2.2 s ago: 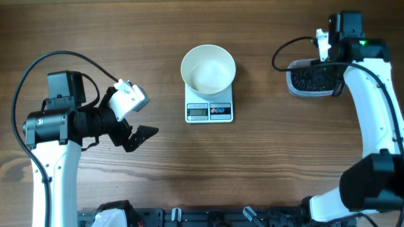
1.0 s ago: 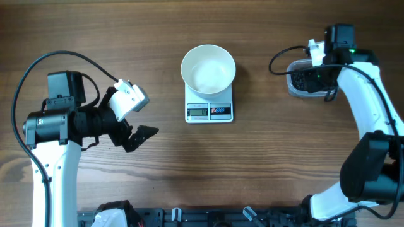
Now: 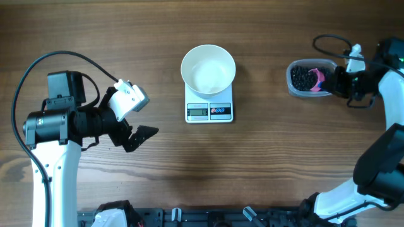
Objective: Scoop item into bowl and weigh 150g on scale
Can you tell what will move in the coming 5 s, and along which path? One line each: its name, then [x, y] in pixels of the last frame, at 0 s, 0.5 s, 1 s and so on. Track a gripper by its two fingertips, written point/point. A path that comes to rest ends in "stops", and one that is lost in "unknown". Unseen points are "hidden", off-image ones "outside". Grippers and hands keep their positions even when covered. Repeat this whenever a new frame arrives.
pink scoop with blue handle: [319, 81] [324, 81] [327, 81] [326, 76] [305, 68] [266, 62] [241, 56] [228, 54] [223, 55] [220, 54] [226, 47]
robot's right gripper: [323, 87]/[323, 87] [329, 86]/[330, 87] [337, 86]/[337, 87] [336, 82]/[337, 83] [315, 72]/[315, 73] [268, 66]/[268, 66] [242, 60]/[242, 60] [237, 63]/[237, 62] [231, 62]/[231, 62] [228, 66]/[228, 65] [231, 64]/[232, 63]

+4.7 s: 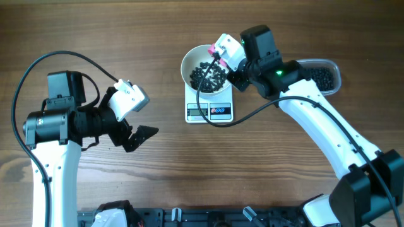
pink scoop with blue handle: [218, 54] [231, 42] hidden hidden hidden [314, 80] [317, 80] [319, 81] [321, 82] [326, 82] [328, 77]
robot's right gripper: [230, 64]/[231, 63] [252, 53]/[253, 52] [322, 76]/[322, 76] [324, 79]/[324, 79] [310, 85]/[310, 85] [312, 85]/[313, 85] [319, 85]/[319, 85] [319, 86]/[320, 86] [327, 86]/[327, 86] [333, 87]/[334, 88] [340, 82]/[340, 83]

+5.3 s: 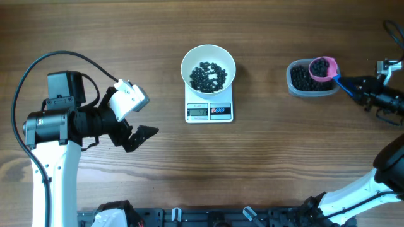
pink scoop with blue handle: [328, 73] [290, 66] [251, 63] [221, 66] [221, 62] [224, 47] [220, 41] [327, 61] hidden hidden [314, 80]
robot's right gripper: [339, 80]/[339, 80] [305, 72]/[305, 72] [259, 66]/[259, 66] [230, 70]/[230, 70] [229, 67]/[229, 67] [232, 61]/[232, 61] [246, 47]/[247, 47] [344, 69]/[345, 68] [329, 78]/[330, 78] [315, 81]/[315, 81] [318, 85]/[319, 85]

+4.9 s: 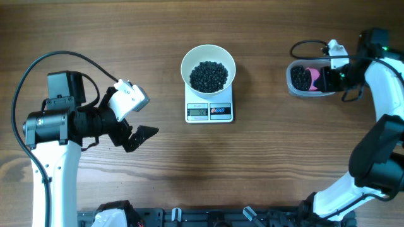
pink scoop with blue handle: [314, 80] [314, 80] [312, 79] [326, 78] [332, 75] [320, 66] [276, 64] [239, 60] [230, 56] [227, 53] [225, 51]
robot's right gripper: [316, 85]/[316, 85] [315, 86]/[316, 86] [318, 84]/[318, 84] [336, 86]/[336, 86] [343, 83]/[343, 83] [332, 75]/[332, 76] [283, 71]/[283, 71] [250, 63]/[250, 63] [234, 70]/[234, 70] [235, 58]/[236, 58] [235, 59]/[236, 59]

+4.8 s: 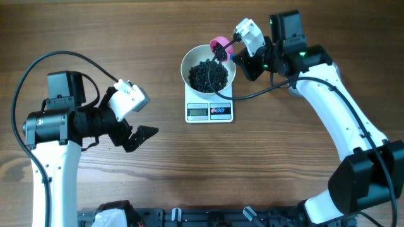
pink scoop with blue handle: [225, 50] [225, 52] [225, 54] [224, 54] [224, 53] [223, 50] [218, 46] [242, 51] [289, 66] [304, 75] [303, 77]
robot's right gripper: [235, 58]/[235, 58] [235, 60]/[236, 60] [235, 61]/[236, 61] [235, 62]/[235, 61] [235, 61]/[236, 60] [233, 59]/[233, 59] [226, 61]/[227, 60] [272, 27]/[273, 27] [317, 75]/[317, 75] [310, 80]/[311, 79] [304, 82]/[305, 82]

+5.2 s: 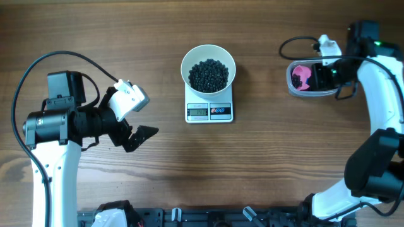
pink scoop with blue handle: [304, 78] [312, 72] [287, 55] [230, 50] [228, 44] [226, 44] [224, 45] [222, 43] [236, 41] [262, 38] [282, 35]
robot's right gripper: [309, 82]/[310, 82] [331, 80]/[331, 80] [292, 63]/[292, 63] [241, 59]/[242, 58] [237, 54]/[238, 53] [238, 54]/[238, 54] [235, 55]/[235, 54] [232, 55]/[233, 54] [226, 57]/[226, 56] [238, 50]/[238, 50] [304, 51]/[304, 52]

